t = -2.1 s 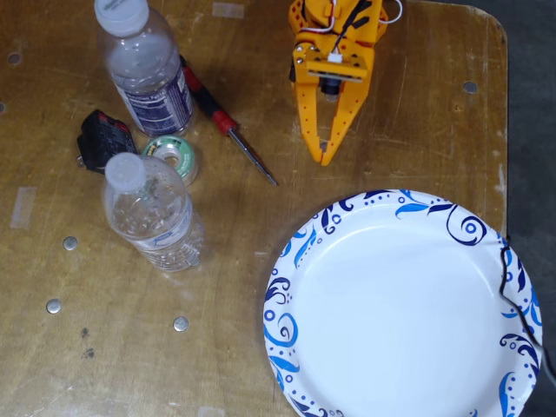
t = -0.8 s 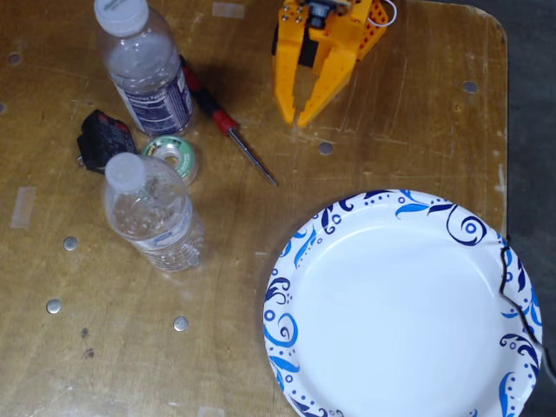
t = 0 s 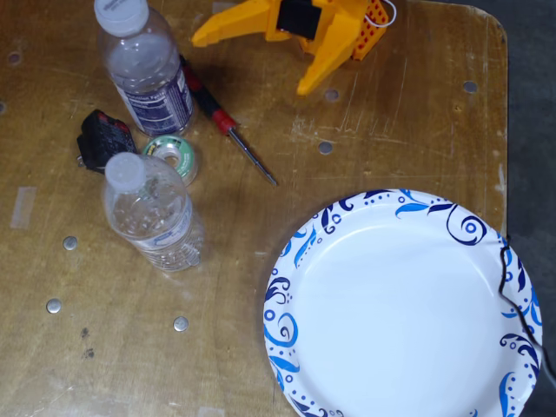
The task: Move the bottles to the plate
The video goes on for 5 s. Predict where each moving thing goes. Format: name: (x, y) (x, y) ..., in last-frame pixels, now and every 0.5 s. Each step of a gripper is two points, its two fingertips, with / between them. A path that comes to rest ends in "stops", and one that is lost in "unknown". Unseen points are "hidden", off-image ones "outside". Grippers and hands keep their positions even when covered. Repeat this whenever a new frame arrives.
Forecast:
clear water bottle: (154, 214) (154, 214) (154, 214) (154, 214) (154, 214) (154, 213) (152, 207) (150, 207) (163, 228) (313, 217) (436, 208)
gripper: (296, 83)/(223, 81) (224, 137)/(155, 122) (170, 186)/(114, 164) (157, 204)/(102, 181) (151, 215)/(97, 191) (120, 200)/(95, 186) (106, 188)/(95, 182) (100, 184)/(89, 177) (136, 183)/(120, 179) (391, 198)/(369, 202) (485, 193)/(465, 200)

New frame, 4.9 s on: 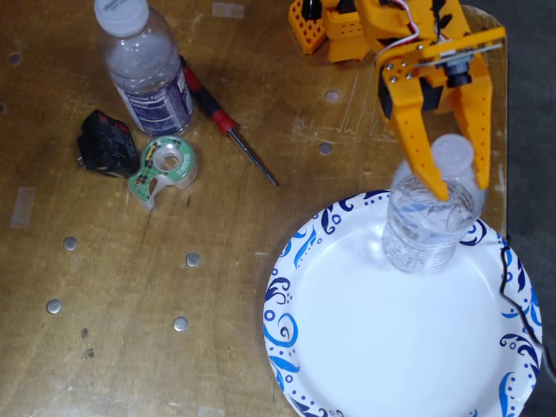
clear water bottle: (433, 208) (450, 212) (453, 222) (453, 223) (454, 219) (460, 218) stops
white paper plate with blue pattern: (403, 322) (394, 304) stops
gripper: (478, 190)/(458, 197) (492, 203)/(473, 210) (504, 218)/(485, 226) (506, 218)/(487, 226) (521, 215)/(491, 228) (547, 203)/(482, 234) (554, 169)/(472, 213) (325, 52)/(244, 61) outside (133, 14)/outside (123, 20)/outside

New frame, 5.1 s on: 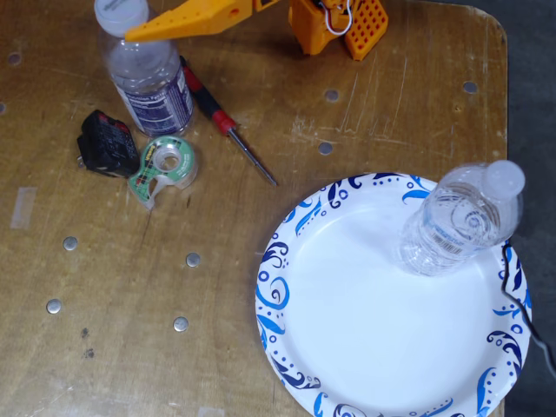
bottle with purple label: (145, 68) (141, 65) (137, 63) (133, 61) (131, 75) (255, 163) (381, 238) (364, 280) (334, 255) (353, 256) (363, 255)
gripper: (122, 26)/outside (109, 39)/(88, 10) (100, 28)/(90, 11) (94, 12)/outside outside (283, 139)/(235, 141) (422, 227)/(377, 235) (406, 272)/(362, 279) (375, 256)/(334, 259) (390, 254)/(350, 259) (399, 262)/(360, 266)

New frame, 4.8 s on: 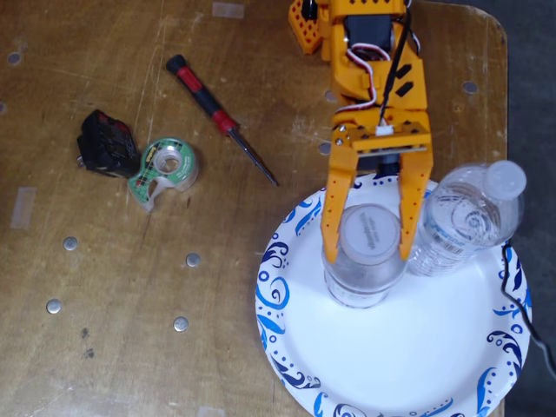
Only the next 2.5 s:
bottle with purple label: (365, 256) (361, 253) (380, 256) (381, 260) stops
gripper: (396, 262)/(357, 266) (391, 260)/(353, 264) (426, 256)/(359, 269) (435, 246)/(359, 266) (428, 180)/(366, 203) (261, 109)/(261, 109)

